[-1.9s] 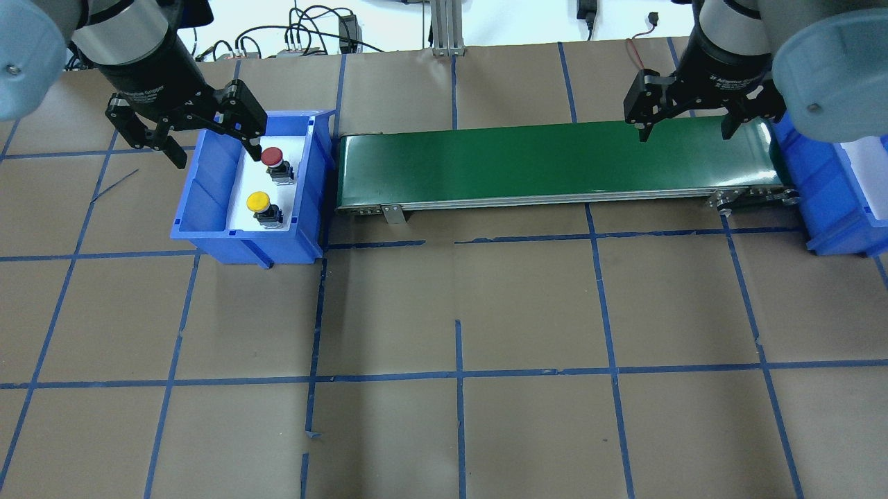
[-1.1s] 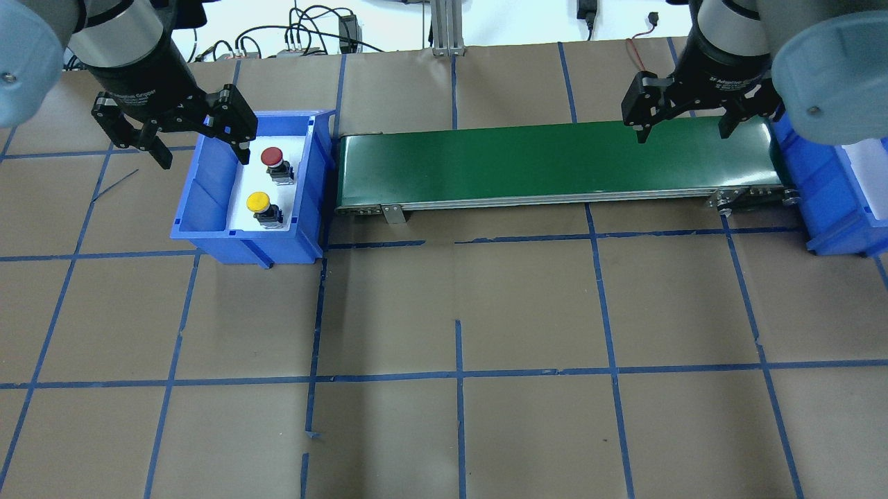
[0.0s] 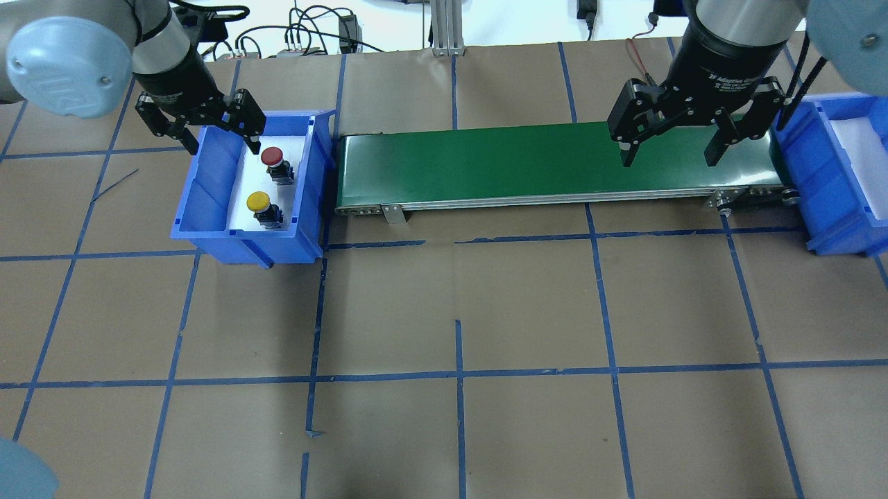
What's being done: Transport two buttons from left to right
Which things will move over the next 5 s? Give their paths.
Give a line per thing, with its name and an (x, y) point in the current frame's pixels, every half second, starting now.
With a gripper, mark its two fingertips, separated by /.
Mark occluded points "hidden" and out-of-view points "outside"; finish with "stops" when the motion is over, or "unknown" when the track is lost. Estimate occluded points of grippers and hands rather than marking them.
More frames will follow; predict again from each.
yellow push button: (264, 209) (264, 209) (264, 209) (264, 209) (264, 209) (259, 195) (249, 143) (317, 124) (357, 134) (362, 144) (368, 149)
robot's left gripper: (200, 152)/(256, 152) (222, 177)/(273, 175) (230, 189)/(279, 187) (237, 202)/(282, 200) (244, 204)/(277, 203) (245, 189)/(267, 188) (231, 136)/(256, 134) (302, 119)/(327, 115) (342, 128)/(365, 124) (347, 142)/(369, 138) (344, 148)/(374, 143)

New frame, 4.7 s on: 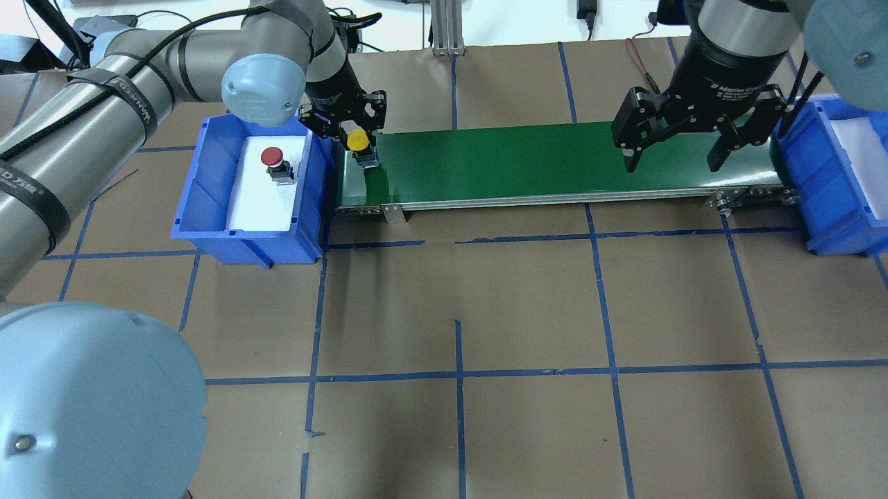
yellow push button: (364, 148) (370, 150) (377, 152) (386, 152) (393, 152) (400, 151) (407, 151) (413, 151) (420, 151) (426, 150) (433, 150)
robot's left gripper: (348, 144)/(370, 140) (336, 146)/(379, 140) (322, 124)/(374, 116) (255, 120)/(309, 115) (219, 146)/(273, 143) (207, 153)/(262, 152) (216, 144)/(268, 137) (230, 135)/(278, 129) (246, 157)/(289, 151) (255, 163)/(285, 159) (255, 154)/(276, 151)

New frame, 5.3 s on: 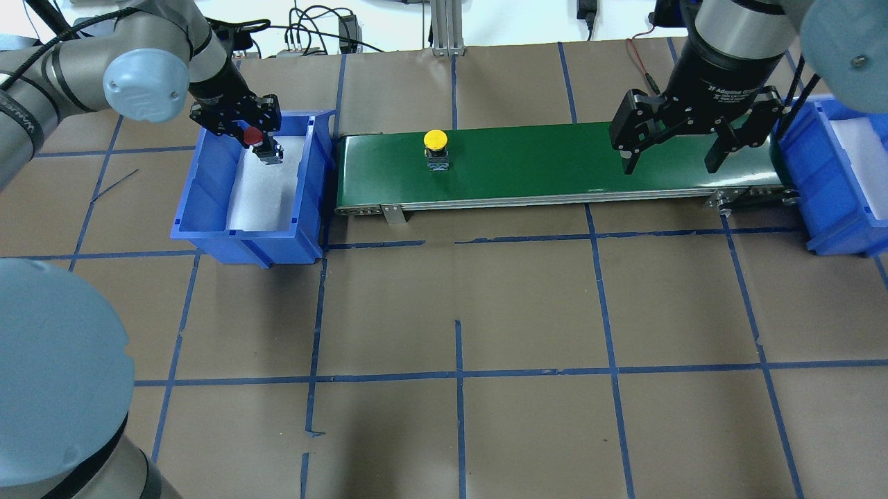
yellow push button: (437, 150) (441, 150) (449, 150) (455, 148) (462, 148) (469, 148) (477, 148) (483, 148) (491, 147) (497, 147) (503, 147)
red push button: (262, 146) (256, 133) (338, 131) (374, 142) (370, 152) (365, 159) (369, 161) (377, 160) (384, 159) (390, 158) (396, 158)
robot's left gripper: (248, 143)/(268, 141) (246, 125)/(269, 123) (324, 126)/(347, 122) (359, 144)/(381, 141) (353, 152)/(375, 150) (351, 154)/(377, 151) (334, 136)/(384, 131) (279, 142)/(339, 135) (201, 184)/(274, 174) (172, 169)/(245, 157) (170, 175)/(242, 167)
robot's right gripper: (628, 169)/(705, 168) (633, 165)/(710, 164) (648, 147)/(726, 144) (644, 121)/(721, 117) (640, 98)/(713, 94) (645, 113)/(711, 101) (662, 115)/(712, 87) (679, 137)/(706, 103) (694, 147)/(701, 107) (691, 151)/(688, 109) (692, 151)/(688, 109)

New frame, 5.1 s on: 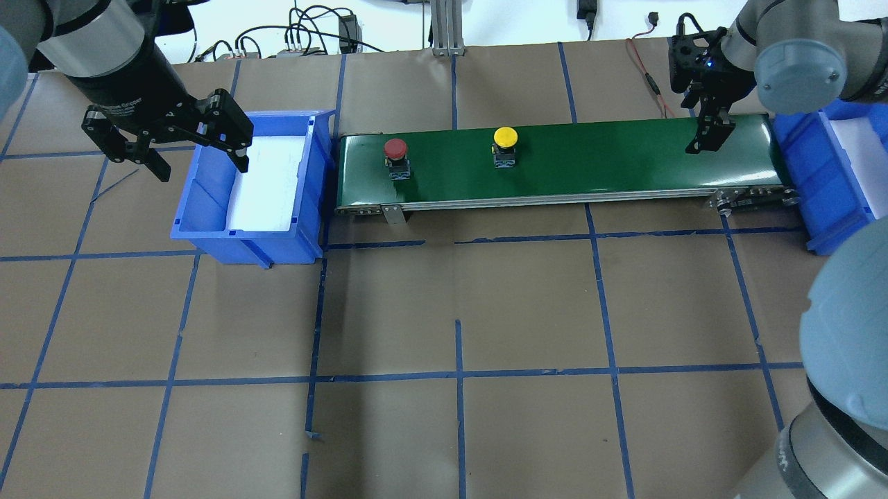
yellow push button: (505, 147) (514, 146) (520, 146) (527, 146) (534, 145) (543, 145) (551, 144) (559, 144) (567, 143) (575, 143) (582, 143)
red push button: (397, 158) (407, 158) (414, 158) (420, 157) (428, 157) (436, 157) (445, 157) (452, 156) (459, 156) (466, 155) (474, 155)
robot's right gripper: (691, 152)/(687, 110) (690, 152)/(687, 110) (690, 151)/(687, 109) (690, 151)/(687, 109) (691, 149)/(688, 107) (690, 148)/(688, 105) (690, 148)/(688, 105) (689, 150)/(687, 107) (690, 156)/(687, 113) (690, 160)/(683, 117) (675, 174)/(668, 131)

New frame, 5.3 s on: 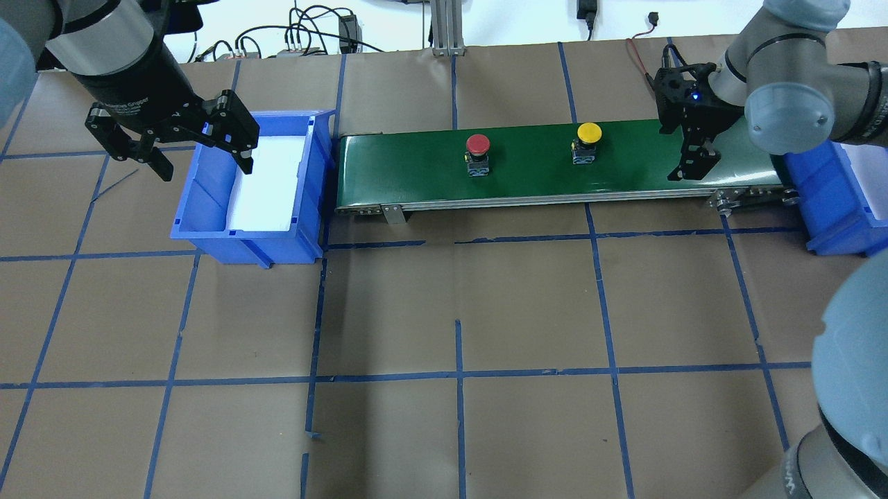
yellow push button: (586, 143) (593, 142) (601, 142) (609, 141) (615, 141) (624, 141) (631, 140) (637, 140) (645, 143) (656, 144) (685, 130)
red push button: (477, 155) (485, 154) (493, 154) (501, 154) (507, 153) (516, 152) (523, 152) (529, 152) (537, 152) (547, 151) (556, 151)
robot's right gripper: (673, 178)/(666, 135) (660, 180)/(652, 137) (670, 175)/(660, 132) (668, 173)/(661, 130) (661, 176)/(657, 134) (661, 174)/(657, 132) (657, 178)/(653, 138) (655, 179)/(652, 139) (655, 178)/(651, 140) (654, 173)/(651, 147) (673, 155)/(672, 139)

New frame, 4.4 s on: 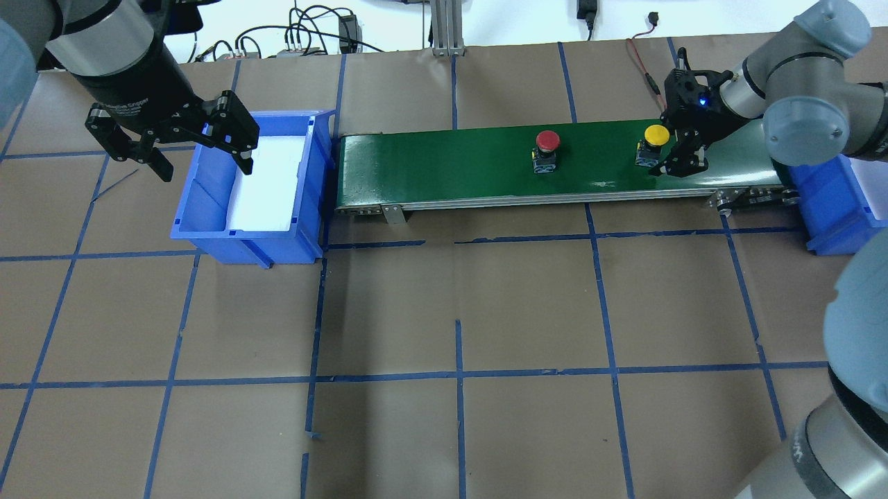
yellow push button: (652, 146) (681, 132) (800, 111) (872, 130) (885, 152) (880, 167) (875, 173) stops
red push button: (545, 151) (554, 151) (563, 150) (571, 150) (578, 150) (585, 149) (594, 148) (601, 148) (610, 148) (619, 148) (627, 147)
robot's right gripper: (655, 175)/(651, 145) (665, 159)/(664, 144) (786, 128)/(787, 111) outside outside outside/(884, 166) (881, 189)/(875, 171) outside/(881, 148) outside/(879, 102) (798, 142)/(774, 97) (718, 169)/(701, 127)

